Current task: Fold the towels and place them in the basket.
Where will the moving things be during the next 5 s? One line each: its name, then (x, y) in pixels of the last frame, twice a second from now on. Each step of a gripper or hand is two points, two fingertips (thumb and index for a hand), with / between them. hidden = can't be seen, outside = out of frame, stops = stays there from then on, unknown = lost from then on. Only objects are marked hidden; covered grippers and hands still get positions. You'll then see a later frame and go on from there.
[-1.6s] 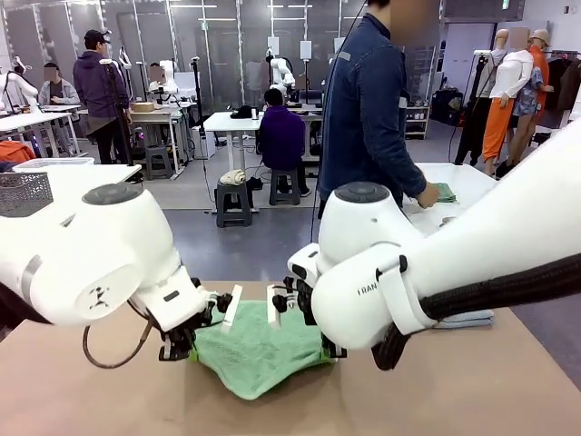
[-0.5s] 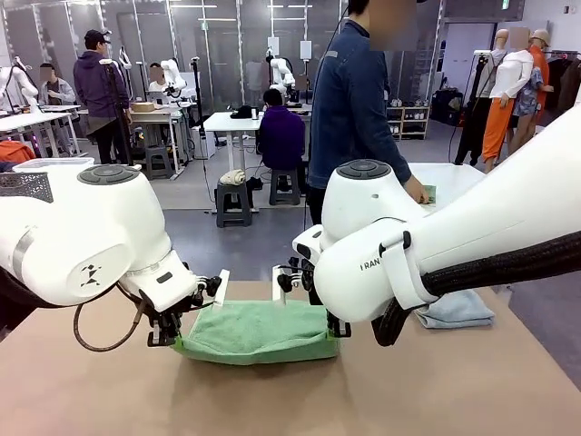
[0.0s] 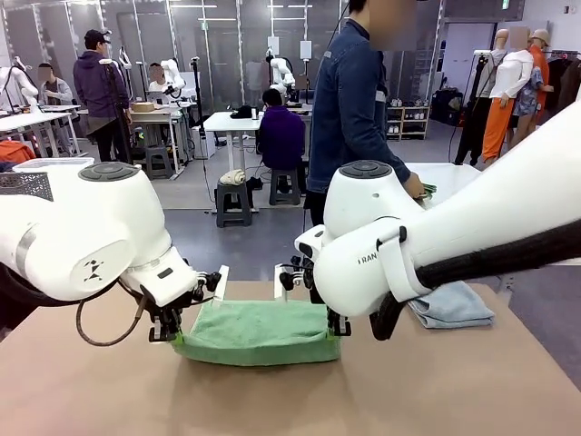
green towel with loop: (259, 333) (259, 331) (260, 329) (263, 327) (265, 325) stops
folded dark green towel: (421, 190) hidden hidden hidden (480, 222) (480, 222) (480, 222) (480, 222) (480, 222) (480, 222) hidden
grey plastic basket: hidden hidden (547, 223) (547, 223) (547, 223) (547, 223) (547, 223) (533, 212) hidden hidden hidden
hand on the left: (424, 189)/(421, 195) outside outside (492, 226)/(499, 231) (472, 238)/(478, 245) outside outside (379, 270)/(371, 279) outside outside outside
robot's left gripper: (179, 342)/(179, 340) (187, 323)/(188, 321) (192, 309)/(193, 308) (201, 310)/(201, 309) (201, 310)/(202, 309) (203, 315)/(204, 307) (200, 314)/(204, 293) (192, 289)/(194, 264) (170, 293)/(177, 266) (170, 294)/(180, 267) (171, 290)/(183, 264)
robot's right gripper: (331, 336)/(331, 338) (330, 320)/(330, 321) (328, 312)/(328, 314) (329, 311)/(329, 313) (331, 309)/(331, 311) (331, 306)/(331, 312) (334, 295)/(336, 315) (328, 267)/(329, 295) (348, 262)/(345, 290) (391, 263)/(361, 277) (391, 311)/(352, 301)

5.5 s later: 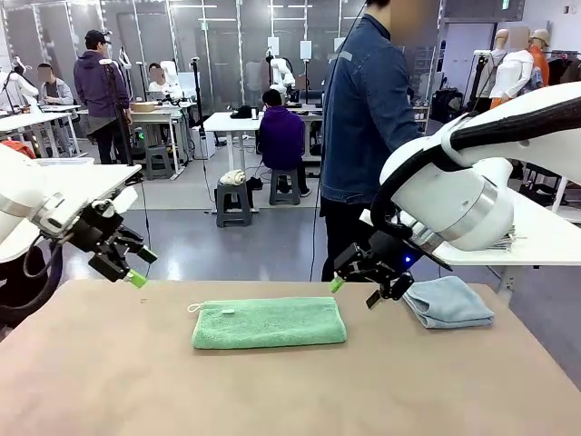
folded dark green towel: hidden hidden hidden hidden (483, 133) (458, 154) hidden hidden hidden hidden hidden
stack of folded grey towels: (478, 233) (478, 233) hidden (483, 205) (478, 145) (452, 163) hidden hidden hidden hidden hidden
hand on the left: outside outside outside outside (486, 134)/(490, 141) (466, 150)/(467, 158) (452, 172)/(453, 181) (447, 176)/(448, 185) (437, 170)/(435, 179) outside outside
robot's left gripper: (144, 284)/(155, 261) (124, 280)/(138, 259) stops
robot's right gripper: (367, 307)/(332, 290) (361, 308)/(327, 290) (362, 309)/(328, 291) (361, 328)/(325, 316) (353, 320)/(317, 313) (354, 320)/(317, 315) (348, 319)/(318, 316) (346, 319)/(317, 316) (340, 322)/(323, 320) (332, 320)/(332, 320) (333, 320)/(332, 319)

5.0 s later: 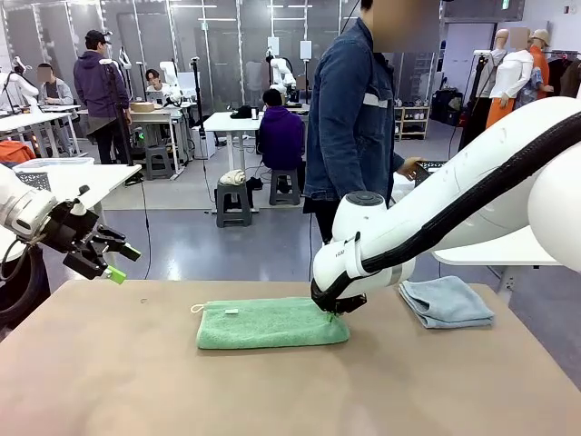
green towel with loop: (272, 323) (299, 324) (288, 324) (276, 323) (267, 323) (262, 324) stops
hand on the left: outside (370, 234)/(367, 243) outside outside outside (226, 245)/(221, 253) outside outside (288, 244)/(284, 252) (284, 245)/(280, 252) (277, 245)/(274, 253)
hand on the right: (422, 160)/(419, 173) (422, 160)/(419, 173) outside outside outside outside outside (376, 243)/(377, 253) outside outside outside
robot's right gripper: (333, 320)/(332, 319) (359, 318)/(358, 317) (339, 298)/(337, 297) (279, 295)/(277, 295) (252, 292)/(250, 292) (246, 302)/(243, 301) (250, 303)/(228, 298) (262, 299)/(231, 290) (321, 314)/(284, 304) (321, 315)/(287, 305) (316, 317)/(282, 306)

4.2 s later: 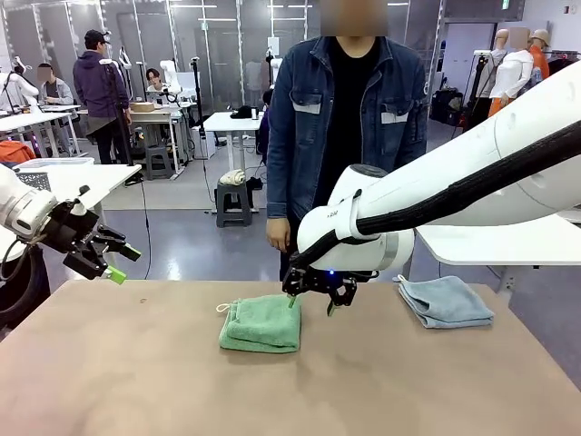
green towel with loop: (261, 324) (261, 324) (261, 324) (261, 324) (261, 324) (261, 324) (261, 324) (261, 325) (260, 325) (262, 325) (272, 319)
hand on the left: (288, 244)/(284, 252) (281, 245)/(278, 252) (274, 246)/(271, 253) (268, 246)/(265, 253) stops
robot's right gripper: (327, 314)/(291, 304) (317, 317)/(283, 306) (316, 317)/(282, 306) (316, 317)/(282, 306) (316, 317)/(282, 306) (308, 323)/(275, 311) (303, 324)/(278, 316) (292, 320)/(281, 317) (288, 317)/(285, 316) (288, 316)/(286, 316) (295, 309)/(293, 308)

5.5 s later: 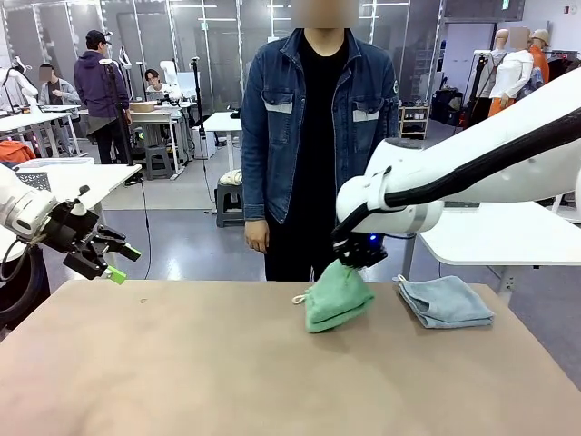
green towel with loop: (338, 297) (384, 282) (405, 266) (421, 255) (423, 257) (424, 259) (431, 268) (439, 273) (444, 280) (448, 287) (451, 293)
hand on the left: (268, 245)/(265, 253) (268, 245)/(265, 253) (272, 248)/(270, 256) (277, 250)/(274, 259) (280, 251)/(277, 260) (283, 251)/(281, 261) (281, 250)/(278, 259) (278, 249)/(275, 258) (279, 249)/(277, 258) (283, 250)/(281, 258) (291, 246)/(288, 254)
hand on the right: outside (359, 250)/(362, 256) (363, 248)/(365, 256) (367, 247)/(368, 255) (368, 245)/(369, 253) (369, 244)/(369, 252) (369, 243)/(369, 252) (367, 244)/(367, 252) (368, 244)/(369, 252) (372, 243)/(373, 252) (379, 246)/(380, 254)
robot's right gripper: (352, 274)/(350, 274) (391, 255)/(388, 255) (416, 232)/(414, 232) (426, 229)/(423, 228) (425, 229)/(423, 229) (426, 230)/(424, 230) (436, 244)/(434, 244) (448, 253)/(446, 252) (459, 261)/(457, 260) (471, 276)/(456, 269) (497, 270)/(466, 260)

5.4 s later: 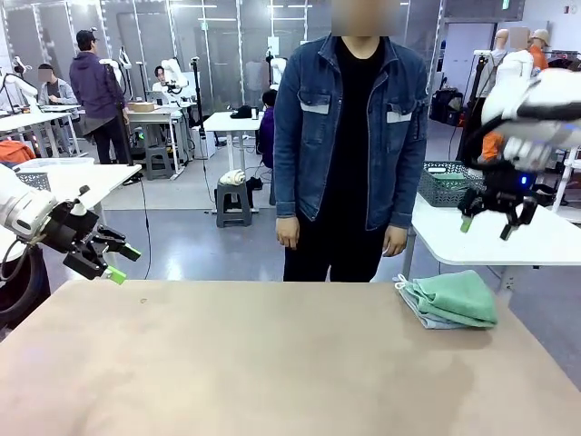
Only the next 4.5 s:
green towel with loop: (454, 298) (454, 298) (454, 298) (454, 298) (454, 298) (454, 298) (441, 256) (453, 185) (459, 166) (453, 174)
light blue towel: (447, 303) (447, 303) (447, 303) (447, 303) (447, 303) (447, 303) (436, 265) (448, 197) (456, 176) (451, 183)
hand on the left: (297, 242)/(294, 250) (301, 241)/(298, 249) (304, 244)/(302, 253) (305, 257)/(302, 266) (297, 268)/(293, 277) (287, 279)/(282, 287) (301, 282)/(296, 291) (358, 264)/(351, 273) (392, 247)/(383, 255) (397, 243)/(388, 251)
hand on the right: (384, 249)/(385, 257) (383, 248)/(384, 256) (385, 249)/(385, 257) (388, 255)/(388, 263) (429, 262)/(437, 270) (480, 267)/(498, 276) (434, 243)/(458, 240) (432, 178)/(452, 170) (439, 164)/(456, 155) (441, 173)/(453, 165)
robot's right gripper: (502, 245)/(466, 237) (535, 147)/(490, 139) (555, 122)/(504, 114) stops

